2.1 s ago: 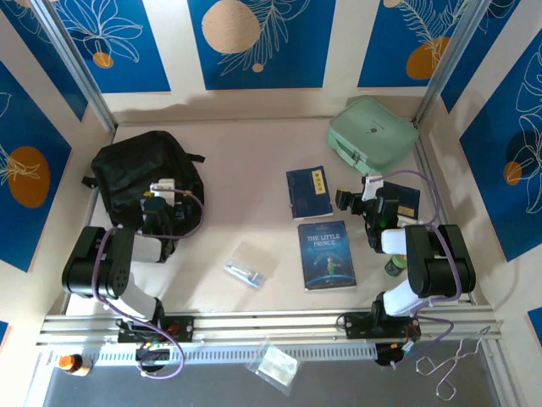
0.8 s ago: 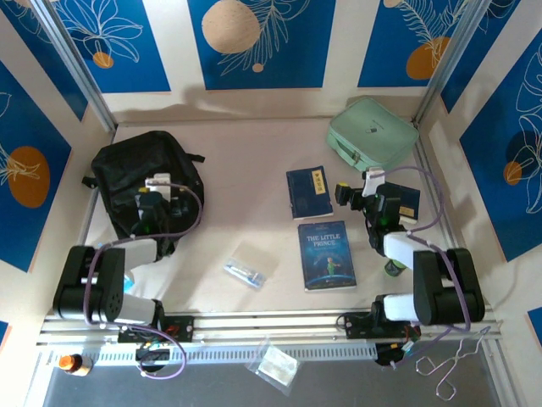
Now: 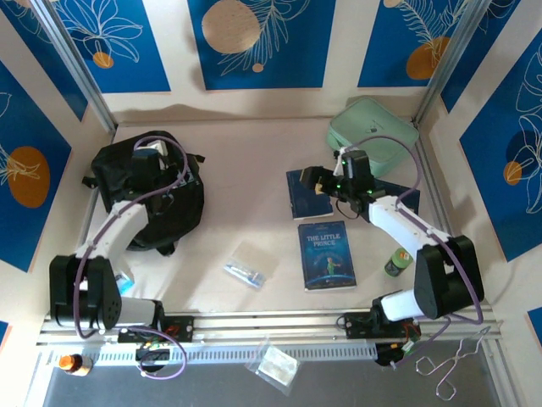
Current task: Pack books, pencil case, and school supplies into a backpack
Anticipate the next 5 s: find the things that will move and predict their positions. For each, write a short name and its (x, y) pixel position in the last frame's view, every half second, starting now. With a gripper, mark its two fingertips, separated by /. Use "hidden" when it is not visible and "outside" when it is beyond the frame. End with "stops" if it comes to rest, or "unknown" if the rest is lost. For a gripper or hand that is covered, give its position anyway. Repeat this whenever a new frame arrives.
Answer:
black backpack: (149, 190) (161, 193) (174, 197) (183, 198) (192, 198) (202, 199) (222, 184) stops
left gripper: (191, 173)/(187, 182) (216, 189)/(208, 198) (240, 206)/(229, 214) (232, 206)/(220, 215) (224, 206)/(212, 216) (215, 206)/(204, 218) (225, 181)/(215, 194) (252, 197)/(244, 204) (254, 207)/(248, 208) stops
right gripper: (303, 176)/(307, 181) (290, 179)/(293, 184) (276, 182)/(280, 187) (264, 180)/(269, 184) (252, 178)/(257, 182) (240, 176)/(246, 180) (257, 187)/(260, 191) stops

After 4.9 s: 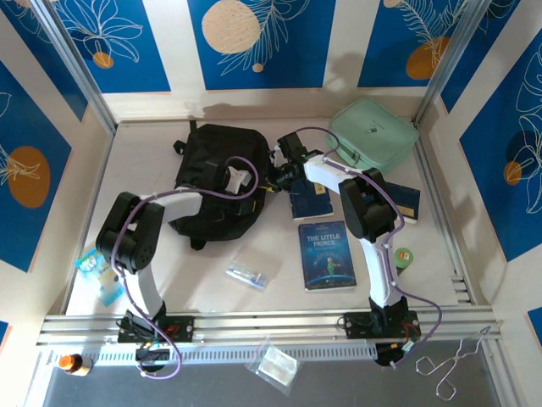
black backpack: (221, 182) (220, 181) (218, 179) (218, 175) (224, 166) (232, 166) (235, 165) (234, 165) (233, 163) (220, 171) (222, 170)
left gripper: (254, 205)/(252, 207) (252, 203)/(249, 205) (245, 208)/(242, 209) (232, 218)/(230, 216) (231, 215)/(226, 214) (257, 204)/(247, 202) (265, 203)/(252, 202) (255, 208)/(251, 207) (235, 220)/(233, 217) (249, 225)/(243, 221) (262, 212)/(253, 210)
right gripper: (257, 183)/(260, 188) (256, 182)/(259, 187) (256, 181)/(259, 186) (254, 178)/(257, 184) (260, 171)/(265, 177) (272, 174)/(284, 186) (274, 181)/(285, 195) (271, 187)/(277, 195) (271, 181)/(275, 186) (274, 176)/(279, 181) (278, 173)/(289, 191)

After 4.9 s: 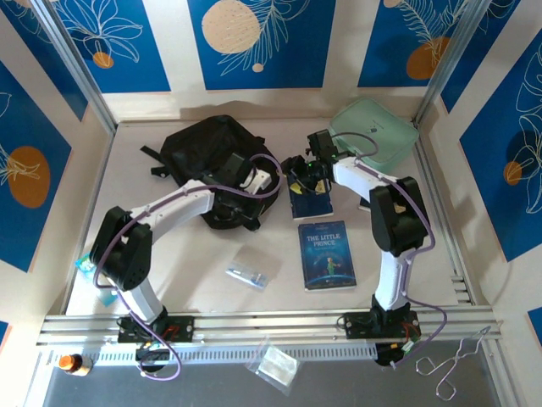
left gripper: (260, 213)/(251, 211) (268, 207)/(261, 207) (260, 212)/(257, 210) (249, 218)/(246, 216) (244, 221)/(240, 219) (247, 218)/(242, 216) (241, 223)/(237, 220) (249, 217)/(242, 218) (251, 217)/(245, 217) (241, 219)/(238, 218) (231, 218)/(228, 216)
right gripper: (280, 170)/(292, 188) (268, 187)/(279, 200) (274, 190)/(279, 196) (275, 188)/(279, 193) (276, 188)/(279, 193) (275, 187)/(279, 193) (275, 184)/(279, 190) (273, 186)/(282, 197) (270, 191)/(277, 202) stops

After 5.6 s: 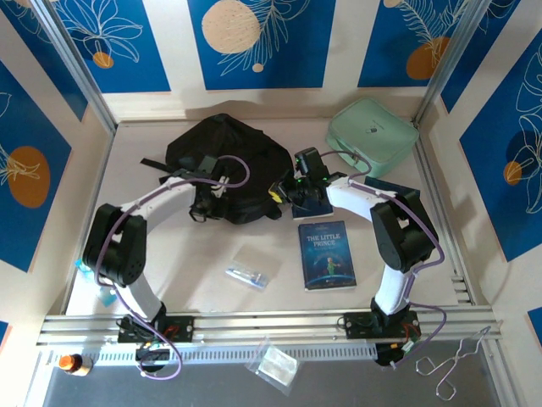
left gripper: (219, 215)/(217, 214) (207, 207)/(204, 206) (198, 200)/(195, 200) (215, 177)/(203, 188) (224, 178)/(208, 190) (222, 173)/(212, 182) (261, 176)/(246, 187) (296, 180)/(280, 192) (305, 187)/(292, 199) (307, 191)/(295, 202) (309, 194)/(297, 203)
right gripper: (269, 192)/(274, 198) (269, 191)/(274, 198) (271, 183)/(283, 196) (275, 159)/(288, 168) (273, 172)/(285, 181) (264, 190)/(276, 197) (304, 179)/(313, 186) (320, 183)/(332, 190) (323, 189)/(332, 196) stops

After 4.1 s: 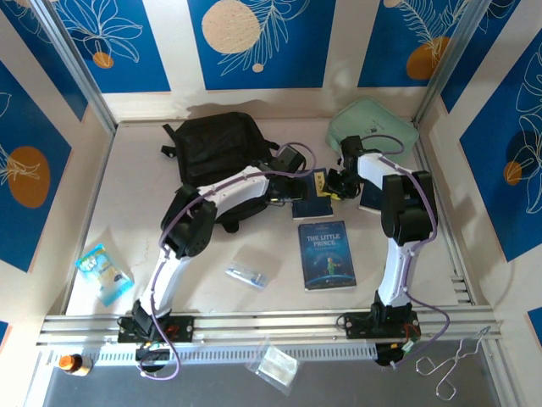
dark blue notebook with yellow label: (310, 193) (311, 194) (312, 194) (317, 192) (321, 190) (317, 187) (305, 180) (273, 158) (251, 145) (248, 137) (243, 137)
left gripper: (306, 189)/(293, 201) (307, 192)/(295, 202) (309, 195)/(297, 203) (314, 190)/(303, 197) (318, 185)/(309, 191) (316, 182)/(310, 187) (301, 177)/(297, 181) (267, 158)/(264, 163) (243, 148)/(240, 154) (240, 141)/(238, 147) (238, 142)/(235, 149)
right gripper: (323, 191)/(332, 197) (324, 191)/(332, 197) (326, 191)/(333, 197) (330, 191)/(337, 197) (333, 192)/(340, 198) (330, 192)/(339, 200) (328, 182)/(344, 197) (312, 171)/(327, 189) (279, 162)/(288, 181) (259, 160)/(264, 179) (253, 154)/(258, 173)

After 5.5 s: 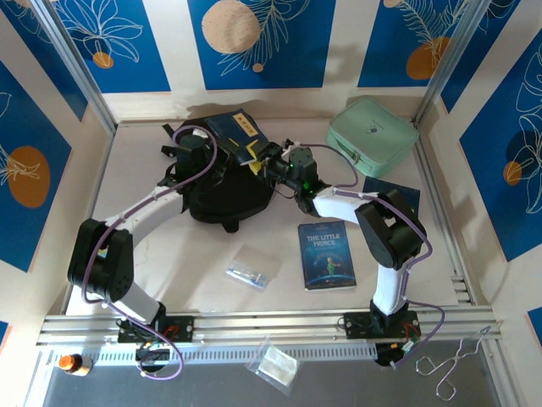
black backpack: (225, 167) (230, 169) (234, 171) (239, 173) (239, 173) (239, 173) (239, 173) (237, 171) (236, 169) (239, 170) (241, 171)
dark blue notebook with yellow label: (238, 137) (262, 143) (286, 149) (310, 155) (321, 155) (323, 160) (323, 161) (323, 161) (323, 161) (315, 172) (309, 182)
left gripper: (235, 143)/(233, 151) (255, 160)/(249, 169) (275, 177)/(266, 187) (295, 194)/(282, 204) (290, 197)/(279, 204) (284, 204)/(273, 207) (265, 220)/(258, 217) (261, 219)/(256, 216) (257, 217)/(253, 215) (254, 194)/(251, 194) (252, 174)/(249, 176)
right gripper: (248, 148)/(252, 166) (272, 153)/(275, 167) (295, 158)/(299, 168) (318, 164)/(323, 170) (329, 163)/(332, 169) (329, 167)/(332, 173) (329, 168)/(332, 174) (329, 168)/(332, 174) (329, 169)/(332, 174) (323, 181)/(327, 186) (318, 191)/(322, 197)

